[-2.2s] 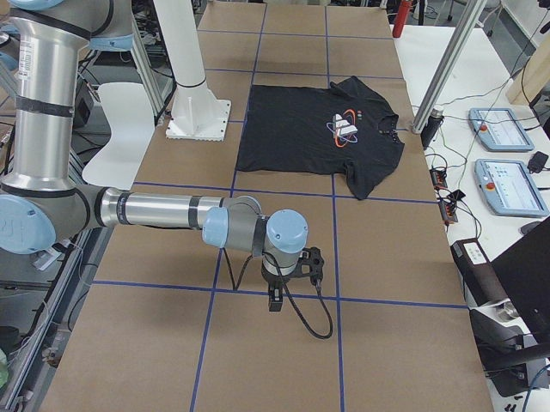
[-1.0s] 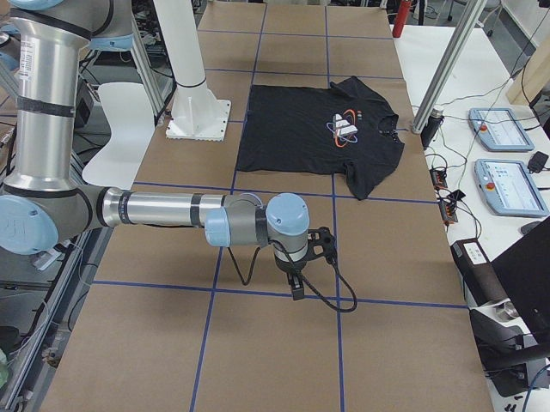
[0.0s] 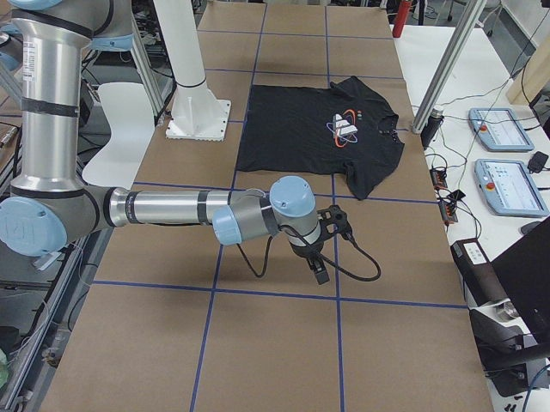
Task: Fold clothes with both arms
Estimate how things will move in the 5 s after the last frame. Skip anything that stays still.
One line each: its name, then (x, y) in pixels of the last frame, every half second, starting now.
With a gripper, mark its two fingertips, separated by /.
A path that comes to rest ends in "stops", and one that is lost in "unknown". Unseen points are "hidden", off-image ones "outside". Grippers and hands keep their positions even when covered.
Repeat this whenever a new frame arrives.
robot's left gripper: outside outside (347, 5)/(340, 11) (352, 36)/(348, 42) (353, 58)/(351, 66) (353, 69)/(353, 77) (355, 72)/(355, 78) (355, 73)/(356, 79) stops
robot's right gripper: (309, 250)/(323, 277) (318, 236)/(333, 262) (329, 210)/(340, 235) (338, 193)/(345, 216) (345, 191)/(351, 213) stops

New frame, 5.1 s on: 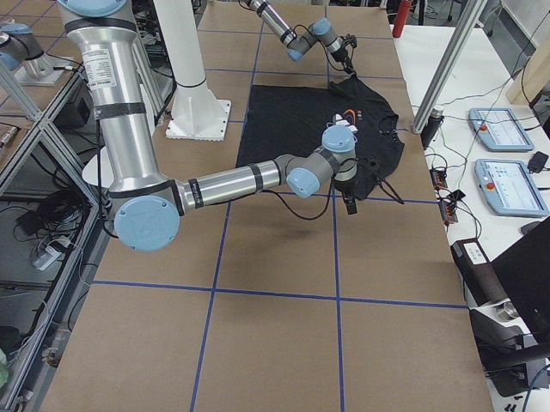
robot's left gripper: (355, 77)/(355, 78) (354, 77)/(354, 78) (353, 77)/(354, 79) (354, 78)/(354, 78) (360, 77)/(360, 77) (364, 88)/(364, 88) (354, 102)/(354, 102) (352, 103)/(352, 104) (352, 94)/(352, 100) stops
robot's right gripper: (345, 191)/(351, 213) (345, 191)/(351, 213) (345, 191)/(351, 213) (345, 191)/(351, 213) (345, 191)/(351, 213) (345, 190)/(351, 212) (345, 190)/(351, 212) (345, 190)/(351, 212) (359, 186)/(364, 206) (363, 180)/(366, 200) (361, 186)/(364, 203)

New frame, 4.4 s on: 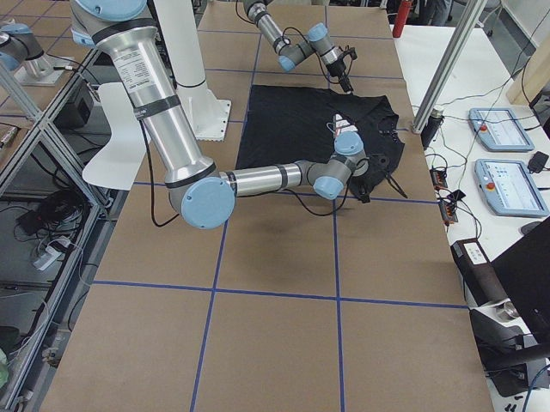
robot's left gripper: (351, 93)/(352, 99) (351, 93)/(351, 98) (351, 93)/(351, 99) (351, 93)/(351, 99) (350, 91)/(349, 97) (352, 82)/(350, 89) (353, 80)/(350, 86) (353, 79)/(351, 85) (354, 78)/(352, 84) (349, 70)/(346, 76) (328, 67)/(325, 72)
robot's right gripper: (363, 180)/(367, 200) (361, 185)/(364, 202) (361, 188)/(363, 202) (363, 194)/(364, 195) (374, 182)/(374, 182) (378, 152)/(378, 152) (375, 130)/(375, 130) (369, 128)/(369, 129) (371, 118)/(370, 129) (360, 112)/(357, 128) (327, 127)/(324, 144)

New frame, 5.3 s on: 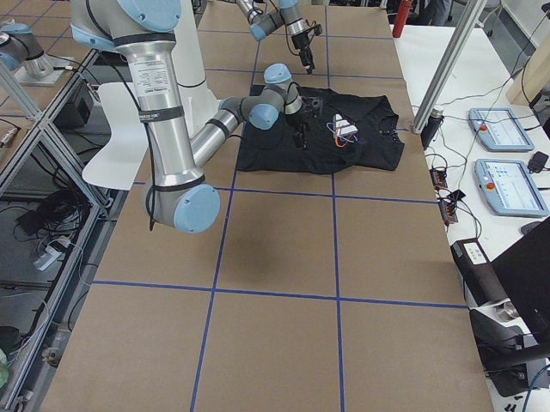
robot's left gripper: (309, 72)/(306, 76) (278, 79)/(275, 83) (262, 81)/(259, 86) (256, 83)/(253, 89) (255, 86)/(252, 90) stops
robot's right gripper: (304, 133)/(301, 151) (271, 135)/(267, 153) (260, 131)/(256, 148) (260, 129)/(256, 147) (260, 129)/(256, 147) (259, 129)/(255, 147) (256, 131)/(252, 148) (256, 135)/(251, 153) (252, 146)/(247, 163) (247, 155)/(243, 169) (245, 158)/(242, 169)

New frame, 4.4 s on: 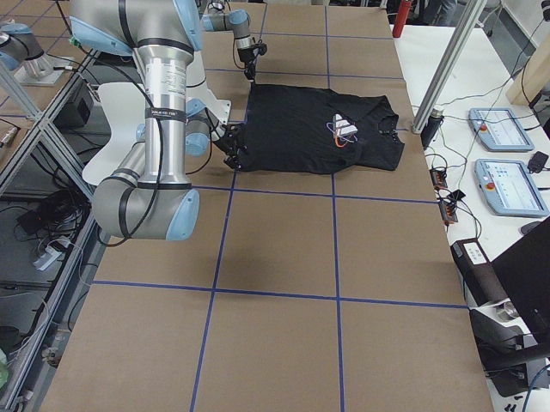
black printed T-shirt: (317, 130) (317, 130) (317, 130) (317, 130) (317, 129) (317, 128) (308, 124) (299, 121) (291, 118) (301, 119) (311, 121)
robot's left gripper: (254, 88)/(254, 88) (254, 88)/(254, 88) (254, 88)/(254, 88) (254, 88)/(254, 88) (257, 86)/(256, 86) (261, 69)/(261, 69) (250, 53)/(250, 53) (235, 47)/(235, 48) (254, 52)/(254, 52) (293, 49)/(293, 49) (318, 46)/(318, 46)
robot's right gripper: (248, 154)/(243, 170) (245, 158)/(242, 169) (241, 162)/(238, 172) (239, 164)/(238, 168) (240, 157)/(240, 158) (248, 140)/(248, 141) (227, 122)/(227, 122) (205, 107)/(205, 108) (225, 101)/(225, 102) (250, 102)/(250, 102) (279, 115)/(279, 115)

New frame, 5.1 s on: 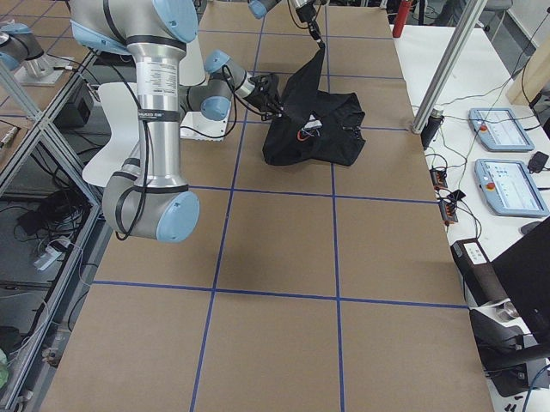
black printed T-shirt: (313, 121) (316, 122) (318, 124) (321, 125) (322, 125) (323, 126) stops
robot's left gripper: (322, 48)/(322, 48) (334, 58)/(334, 58) (344, 67)/(344, 67) (352, 74)/(352, 74) (356, 80)/(356, 80) (357, 82)/(357, 82) (359, 81)/(359, 82) (360, 72)/(358, 81) (338, 62)/(334, 70) (319, 71)/(314, 77) (307, 77)/(301, 84)
robot's right gripper: (286, 117)/(286, 118) (312, 131)/(312, 131) (336, 140)/(336, 140) (350, 148)/(350, 148) (351, 157)/(351, 157) (350, 163)/(350, 163) (350, 166)/(350, 166) (353, 153)/(351, 159) (346, 137)/(343, 154) stops

